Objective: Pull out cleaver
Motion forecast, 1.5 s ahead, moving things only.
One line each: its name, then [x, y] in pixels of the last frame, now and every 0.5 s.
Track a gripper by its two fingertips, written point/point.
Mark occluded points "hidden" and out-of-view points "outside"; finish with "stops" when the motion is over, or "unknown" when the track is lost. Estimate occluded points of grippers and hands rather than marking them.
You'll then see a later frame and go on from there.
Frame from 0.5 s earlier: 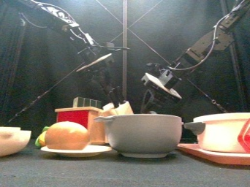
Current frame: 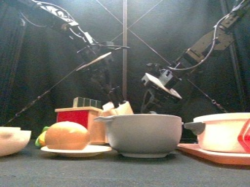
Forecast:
cleaver with black handle: [113, 114] [108, 100] [99, 83] [92, 74]
left gripper: [107, 95]/[111, 93] [102, 80]/[105, 79] [92, 62]/[95, 61] [84, 53]/[87, 51]

